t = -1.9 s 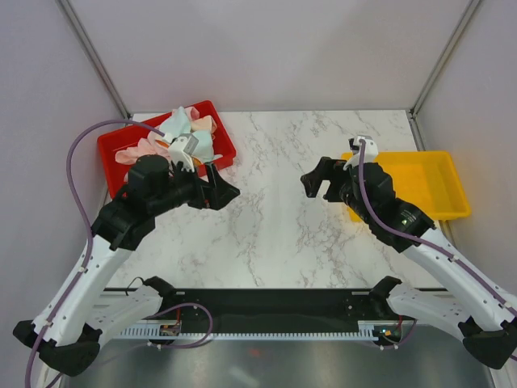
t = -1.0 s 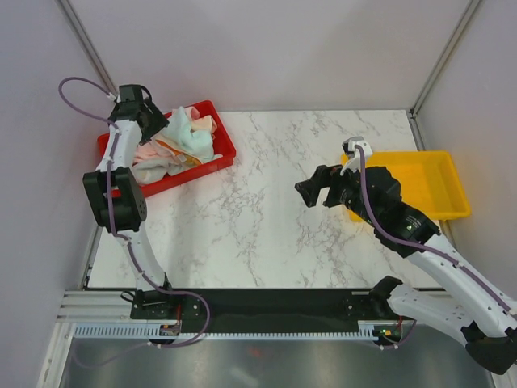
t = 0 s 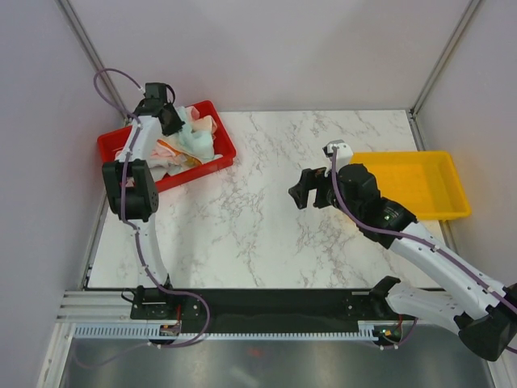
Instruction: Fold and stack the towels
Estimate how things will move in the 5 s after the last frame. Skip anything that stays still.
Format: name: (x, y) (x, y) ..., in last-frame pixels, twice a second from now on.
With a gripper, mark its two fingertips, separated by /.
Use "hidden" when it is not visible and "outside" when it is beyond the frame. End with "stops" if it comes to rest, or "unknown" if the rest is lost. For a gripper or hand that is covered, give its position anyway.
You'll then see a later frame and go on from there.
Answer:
mint green towel: (191, 138) (232, 160) (257, 206) (263, 223) (263, 223) (263, 223) (263, 223) (262, 224) (282, 192) (298, 205) (291, 200)
robot's left gripper: (181, 129)/(181, 129) (210, 117)/(210, 117) (248, 254)/(248, 254) (236, 220)/(252, 218) (229, 200)/(246, 197) (236, 179)/(251, 177) (246, 176)/(246, 176) (246, 180)/(246, 180) (245, 155)/(245, 155) (253, 189)/(253, 189) (251, 138)/(251, 138)
robot's right gripper: (290, 190)/(314, 183) (309, 183)/(335, 178) (298, 214)/(321, 209) (278, 231)/(291, 229) (284, 194)/(297, 196) (289, 199)/(301, 203) (288, 197)/(302, 203) (287, 198)/(289, 198) (311, 169)/(311, 169) (346, 180)/(346, 180) (331, 139)/(331, 139)

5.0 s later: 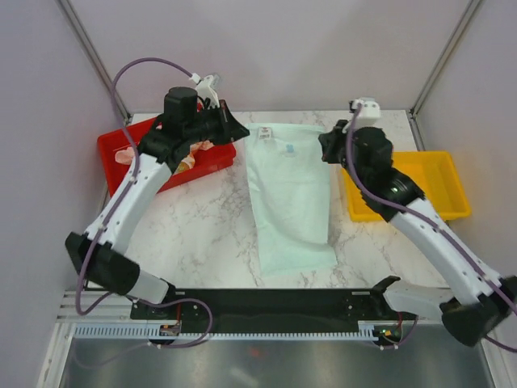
mint green towel: (291, 199) (284, 188) (284, 188) (284, 200) (284, 209) (284, 213) (284, 216) stops
robot's left gripper: (249, 132)/(249, 132) (257, 124)/(257, 124) (254, 131)/(254, 131) (252, 153)/(252, 153) (254, 188)/(254, 188) (250, 198)/(250, 198) (250, 210)/(250, 210) (249, 218)/(249, 218) (248, 224)/(248, 224) (234, 221)/(252, 223) (239, 218)/(257, 219)
robot's right gripper: (323, 136)/(323, 136) (312, 128)/(312, 128) (307, 128)/(307, 128) (316, 152)/(316, 152) (316, 190)/(316, 190) (313, 207)/(313, 207) (314, 214)/(314, 214) (312, 226)/(312, 226) (314, 233)/(319, 233) (313, 220)/(322, 221) (305, 221)/(315, 221)

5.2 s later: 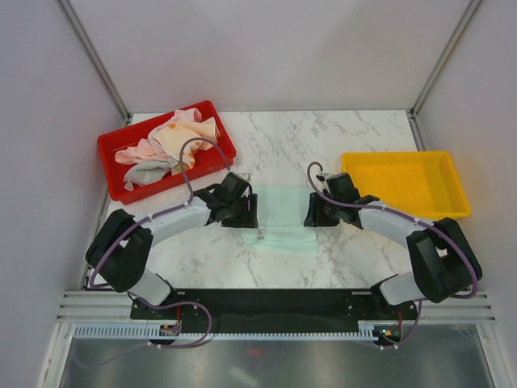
robot's left gripper: (240, 225)/(257, 226) (240, 236)/(254, 236) (236, 233)/(251, 233) (246, 228)/(260, 227) (245, 237)/(256, 236) (235, 221)/(249, 219) (242, 190)/(254, 187) (247, 190)/(258, 187) (251, 191)/(259, 189) (251, 191)/(259, 189) (256, 190)/(256, 190)
robot's right gripper: (305, 224)/(314, 223) (311, 231)/(312, 231) (309, 247)/(312, 247) (308, 252)/(313, 251) (308, 252)/(313, 253) (309, 213)/(317, 214) (315, 196)/(323, 197) (312, 194)/(319, 195) (312, 198)/(318, 199) (310, 196)/(316, 197) (313, 195)/(313, 195)

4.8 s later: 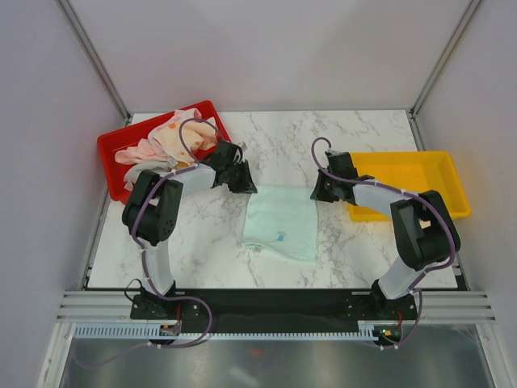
mint green towel: (281, 221) (284, 210) (290, 213) (295, 223) (286, 208) (281, 196) stops
robot's left gripper: (255, 192)/(256, 191) (253, 182)/(253, 182) (252, 196)/(252, 196) (252, 202)/(252, 202) (254, 180)/(254, 180) (247, 166)/(260, 164) (254, 200)/(265, 200) (247, 218)/(252, 218) (239, 220)/(250, 219) (236, 223)/(249, 222) (243, 222)/(244, 222)
robot's right gripper: (312, 197)/(313, 197) (319, 187)/(319, 187) (335, 189)/(335, 189) (336, 195)/(336, 195) (315, 187)/(315, 187) (309, 164)/(318, 166) (309, 197)/(316, 198) (306, 225)/(310, 226) (311, 222)/(317, 223) (310, 229)/(316, 231) (311, 229)/(311, 229)

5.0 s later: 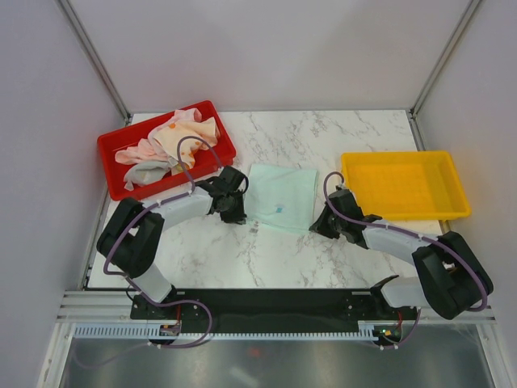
robot's left gripper: (243, 222)/(244, 222) (243, 212)/(243, 212) (236, 218)/(236, 218) (235, 217)/(235, 217) (227, 218)/(244, 216) (238, 219)/(247, 217) (240, 216)/(240, 216) (237, 217)/(237, 217) (233, 218)/(239, 217) (236, 196)/(249, 193) (236, 220)/(248, 217)
robot's right gripper: (311, 229)/(311, 229) (311, 224)/(311, 224) (305, 233)/(305, 233) (305, 225)/(305, 225) (306, 228)/(306, 228) (306, 229)/(306, 229) (302, 228)/(302, 228) (302, 242)/(302, 242) (301, 236)/(306, 239) (309, 185)/(311, 186) (315, 190)/(319, 190)

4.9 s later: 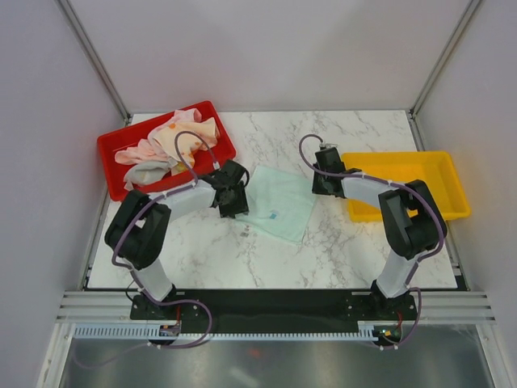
mint green towel: (278, 203) (278, 208) (279, 211) (279, 211) (279, 211) (281, 207) (283, 204) (282, 210) (283, 216) stops
robot's left gripper: (235, 216)/(247, 214) (243, 209)/(258, 205) (244, 165)/(258, 167) (251, 169)/(262, 174) (252, 174)/(259, 177) (256, 172)/(256, 172) (253, 163)/(253, 163) (250, 194)/(250, 194) (246, 209)/(246, 209) (241, 223)/(250, 226) (251, 208)/(264, 208)
robot's right gripper: (316, 189)/(318, 189) (305, 190)/(313, 189) (304, 175)/(315, 172) (309, 189)/(319, 186) (314, 191)/(319, 189) (318, 184)/(318, 184) (321, 178)/(321, 178) (323, 205)/(323, 205) (316, 226)/(316, 226) (317, 231)/(320, 231) (309, 216)/(315, 217)

